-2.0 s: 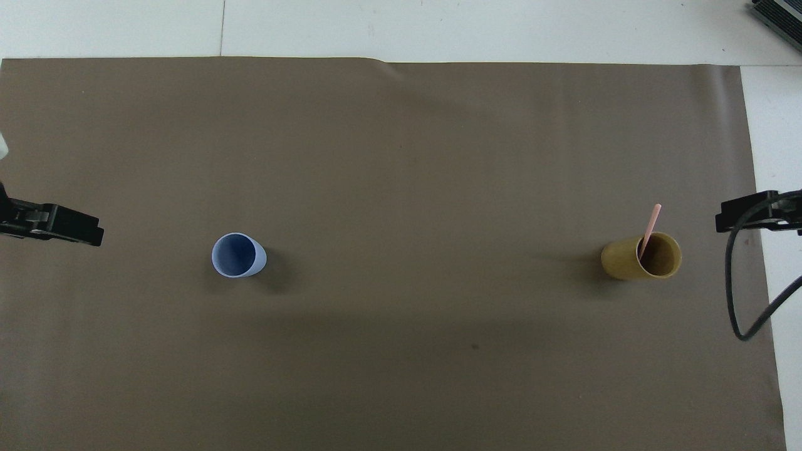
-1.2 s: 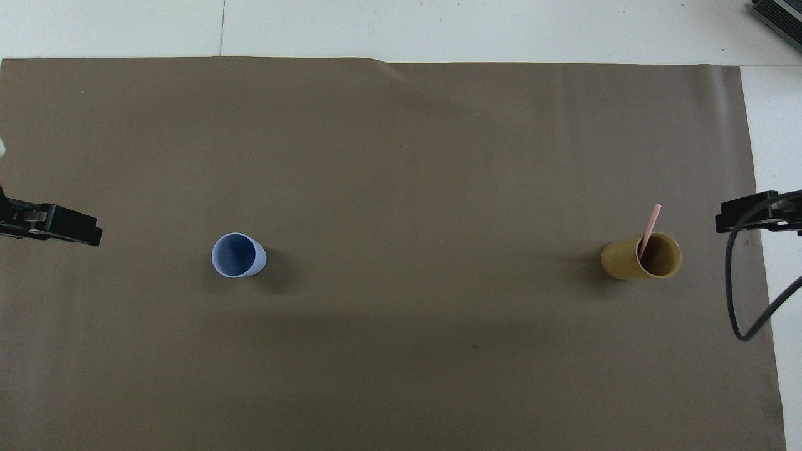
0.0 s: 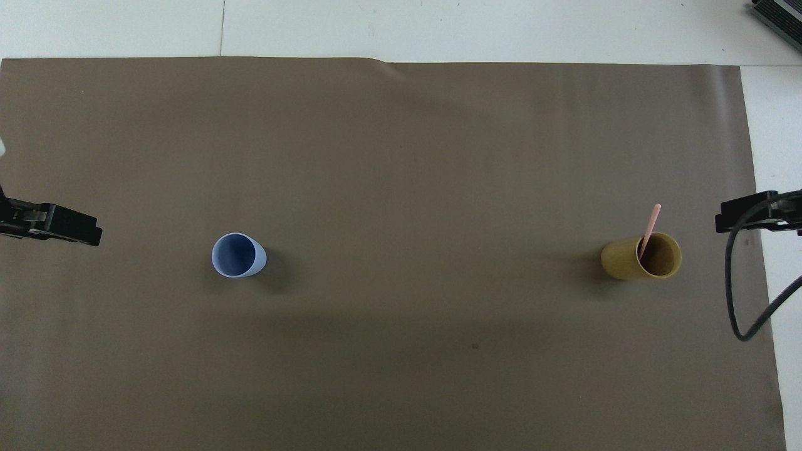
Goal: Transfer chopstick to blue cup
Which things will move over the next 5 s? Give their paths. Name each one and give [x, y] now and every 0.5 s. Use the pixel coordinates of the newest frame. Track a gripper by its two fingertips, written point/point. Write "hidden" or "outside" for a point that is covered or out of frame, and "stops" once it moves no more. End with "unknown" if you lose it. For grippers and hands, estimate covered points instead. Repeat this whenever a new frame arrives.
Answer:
blue cup: [238, 256] [238, 256] [238, 256] [238, 256] [238, 256] [239, 254] [261, 248] [334, 244] [379, 242] [389, 246] [393, 249]
pink chopstick: [647, 239] [647, 239] [647, 239] [647, 239] [647, 239] [647, 239] [646, 239] [645, 239] [642, 238] [661, 235] [688, 230]
robot's left gripper: [91, 235]/[18, 229] [92, 235]/[20, 229] [161, 226]/[98, 219] [217, 248]/[165, 246] [238, 256]/[191, 255] [228, 256]/[211, 256] [227, 240]/[224, 240] [313, 239]/[311, 238] [361, 237]/[359, 236] [373, 246]/[370, 246] [374, 246]/[369, 246]
robot's right gripper: [799, 227]/[723, 224] [799, 227]/[723, 224] [799, 227]/[723, 224] [796, 229]/[720, 227] [794, 203]/[719, 200] [723, 188]/[662, 186] [685, 200]/[632, 201] [668, 204]/[638, 207] [658, 200]/[653, 200] [686, 187]/[680, 188] [728, 180]/[721, 180]

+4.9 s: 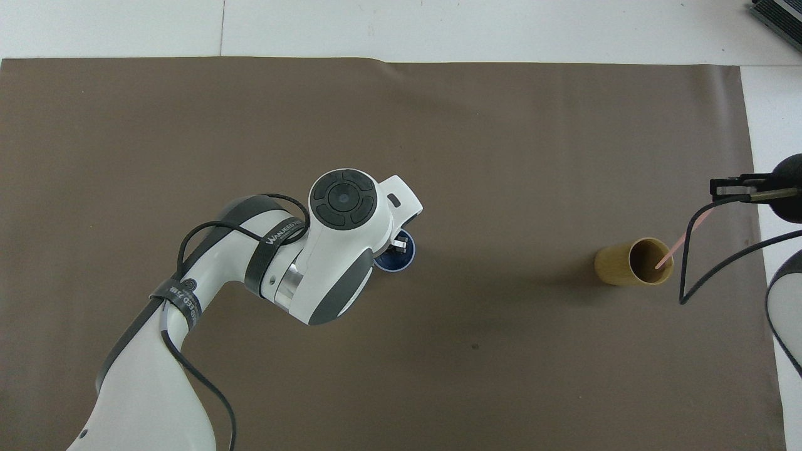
pink chopstick: [688, 233] [687, 219] [615, 222] [527, 223] [485, 221] [452, 224] [436, 227] [420, 238] [409, 240] stops
robot's left gripper: [373, 246]/[371, 246] [373, 233]/[341, 230] [286, 194]/[233, 194] [183, 197]/[126, 191] [134, 209]/[69, 201] [102, 216]/[29, 208] [102, 217]/[32, 211] [96, 224]/[24, 218] [91, 242]/[18, 235] [89, 241]/[16, 234] [85, 229]/[10, 223]
robot's right gripper: [724, 184]/[717, 184] [732, 176]/[725, 175] [668, 187]/[663, 183] [576, 199]/[572, 194] [522, 193]/[519, 188] [490, 206]/[486, 201] [471, 209]/[467, 204] [457, 220]/[453, 216] [446, 222]/[441, 217] [450, 220]/[440, 211] [525, 223]/[491, 205]

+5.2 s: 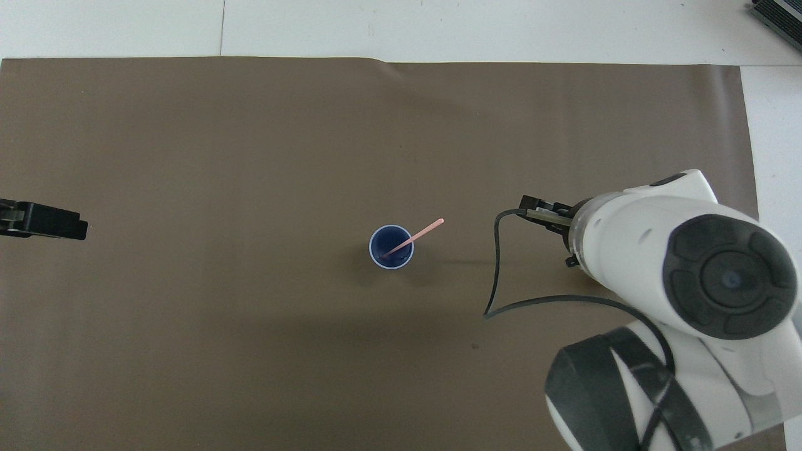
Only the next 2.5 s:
robot's right gripper: [598, 230]/[537, 209] [765, 220]/[688, 222] [783, 198]/[707, 199] [791, 186]/[716, 185] [781, 201]/[710, 200] [765, 202]/[695, 204]

